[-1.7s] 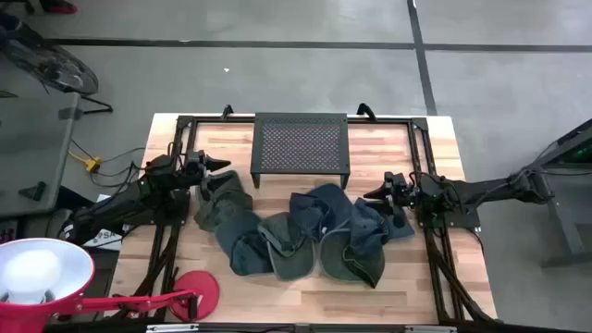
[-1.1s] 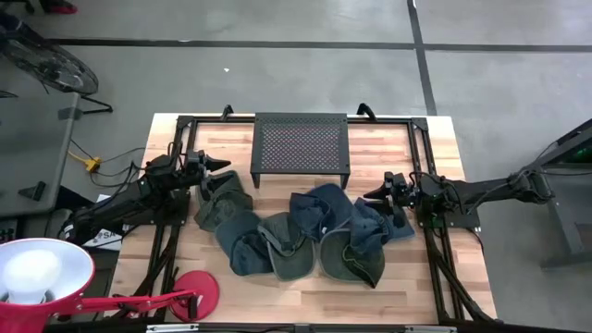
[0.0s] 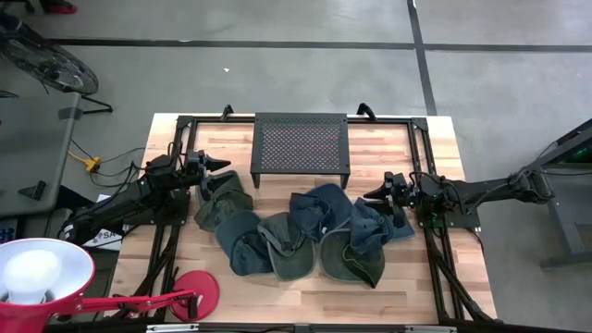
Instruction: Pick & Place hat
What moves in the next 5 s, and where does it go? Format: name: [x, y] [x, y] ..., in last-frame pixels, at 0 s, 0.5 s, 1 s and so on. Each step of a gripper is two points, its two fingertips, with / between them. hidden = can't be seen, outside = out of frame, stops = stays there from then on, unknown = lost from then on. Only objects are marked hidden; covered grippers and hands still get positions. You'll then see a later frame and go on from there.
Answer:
robot's right gripper: [364, 204]/[363, 197] [364, 204]/[363, 197] [364, 204]/[363, 197] [363, 199]/[363, 190] [367, 196]/[367, 189] [372, 194]/[376, 190] [364, 211]/[371, 206] [355, 243]/[366, 231] [342, 245]/[357, 236] [345, 242]/[361, 235] [348, 238]/[365, 233]

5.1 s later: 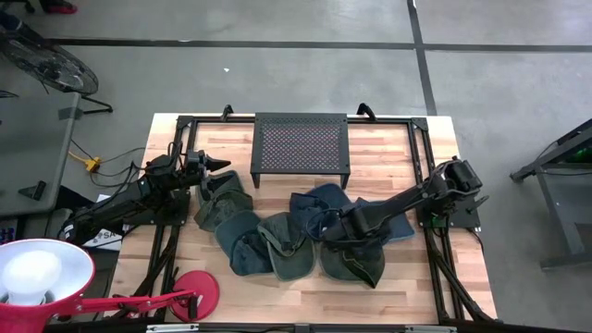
blue denim cap: [377, 226] [377, 226] [377, 226] [377, 225] [376, 221] [378, 207] [380, 188] [363, 189] [346, 176] [324, 154] [313, 138]
robot's right gripper: [348, 239]/[365, 233] [353, 239]/[366, 234] [359, 238]/[361, 237] [369, 233]/[369, 233] [375, 227]/[375, 227] [380, 210]/[380, 210] [390, 183]/[390, 183] [374, 177]/[374, 177] [351, 162]/[351, 162] [317, 129]/[317, 129] [322, 121]/[322, 121]

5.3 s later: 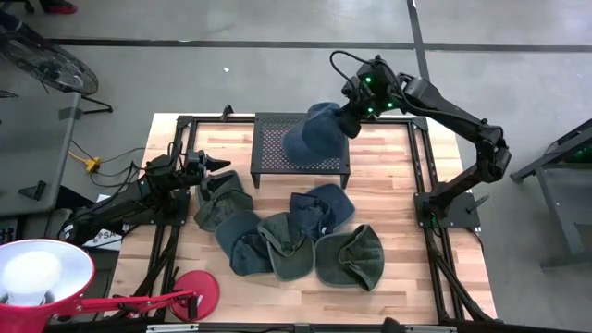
robot's right gripper: [336, 114]/[336, 114] [346, 111]/[346, 111] [332, 122]/[332, 122] [336, 115]/[338, 114] [331, 120]/[342, 113] [317, 146]/[326, 133] [306, 158]/[317, 145] [284, 161]/[296, 148] [282, 156]/[293, 144] [286, 151]/[296, 139] [289, 149]/[298, 139]

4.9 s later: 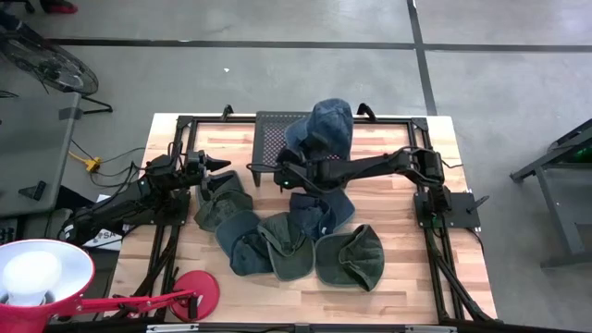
blue denim cap: [322, 130] [322, 126] [313, 131] [311, 134] [315, 130] [308, 130] [307, 142] [311, 143] [308, 143] [308, 142] [304, 140]
black perforated metal stand: [302, 143] [302, 143] [296, 151] stops
robot's right gripper: [288, 150]/[298, 139] [291, 147]/[294, 144] [285, 160]/[285, 160] [290, 151]/[290, 151] [299, 142]/[299, 142] [294, 152]/[294, 152] [307, 162]/[307, 162] [315, 176]/[315, 175] [314, 174]/[314, 174] [322, 172]/[322, 172] [332, 166]/[332, 166]

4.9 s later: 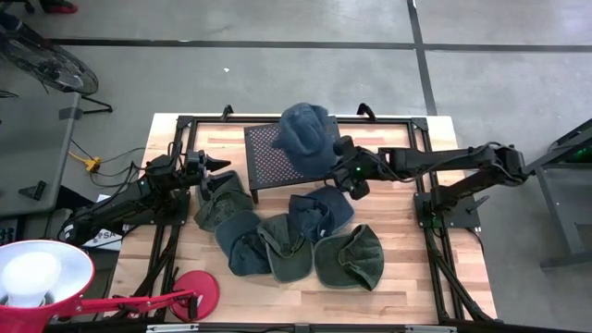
blue denim cap: [306, 140] [297, 142] [297, 142] [297, 142] [297, 142] [302, 138] [310, 130] stops
robot's right gripper: [331, 168]/[331, 167] [333, 166]/[333, 166] [334, 170]/[332, 162] [328, 167]/[325, 154] [325, 165]/[323, 154] [326, 156]/[326, 155] [341, 138]/[341, 137] [343, 145]/[343, 145] [339, 151]/[339, 151] stops

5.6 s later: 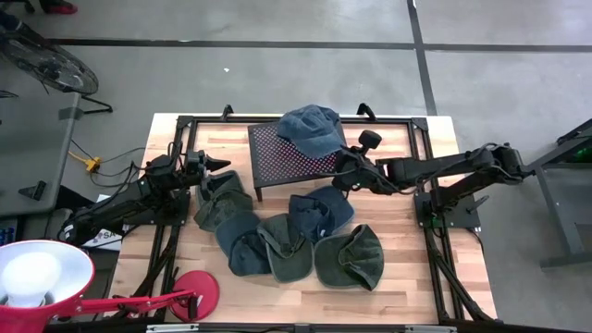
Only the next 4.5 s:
robot's right gripper: [341, 147]/[341, 146] [338, 155]/[340, 151] [333, 170]/[338, 160] [331, 173]/[337, 160] [332, 171]/[338, 158] [341, 184]/[347, 171] [361, 222]/[362, 209] [367, 236]/[364, 222] [360, 238]/[357, 224] [359, 234]/[358, 231]

